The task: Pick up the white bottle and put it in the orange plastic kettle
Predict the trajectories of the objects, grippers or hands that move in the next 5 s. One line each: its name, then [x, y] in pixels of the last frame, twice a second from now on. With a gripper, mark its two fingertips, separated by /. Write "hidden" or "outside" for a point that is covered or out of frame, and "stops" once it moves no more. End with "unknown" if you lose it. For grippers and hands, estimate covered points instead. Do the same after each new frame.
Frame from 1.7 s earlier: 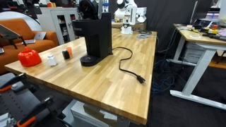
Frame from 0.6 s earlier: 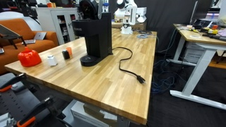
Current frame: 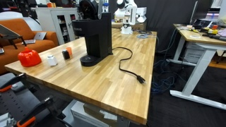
gripper: [34, 17]/[26, 17] [36, 20]/[28, 20] [39, 33]/[31, 32] [39, 34]/[32, 33] [36, 37]/[29, 35] [37, 44]/[30, 41] [37, 47]/[30, 44] [38, 47]/[31, 44] [44, 52]/[39, 48] [45, 52]/[40, 48] [46, 52]/[42, 49]

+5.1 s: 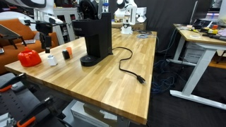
white bottle: [52, 60] [52, 60] [52, 60] [52, 60] [52, 60] [53, 58] [48, 51] [38, 42] [29, 38] [22, 38] [21, 38]
gripper: [47, 53]/[43, 49] [47, 60]/[43, 56] [51, 60]/[48, 56] [51, 61]/[48, 57] [51, 61]/[50, 59] [51, 60]/[50, 58] [49, 51]/[47, 49] [38, 41]/[35, 39] [27, 38]/[24, 37] [22, 37]/[17, 35] [21, 38]/[17, 37]

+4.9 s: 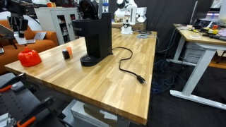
white bottle: [20, 38] [21, 39] [21, 39] [20, 40] [20, 40] [22, 43] [23, 45] [24, 47] [25, 48] [27, 52] hidden
gripper: [21, 38]/[16, 36] [22, 38]/[17, 37] [22, 39]/[17, 37] [22, 39]/[17, 37] [21, 40]/[16, 39] [23, 42]/[18, 42] [24, 46]/[19, 45] [26, 46]/[20, 46] [27, 48]/[22, 47] [27, 48]/[22, 47] [28, 47]/[20, 46]

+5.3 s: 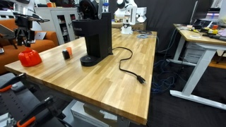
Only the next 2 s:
gripper: [28, 47]/[20, 46] [24, 37]/[14, 35] [24, 26]/[15, 24] [27, 28]/[21, 25] [24, 27]/[20, 23]

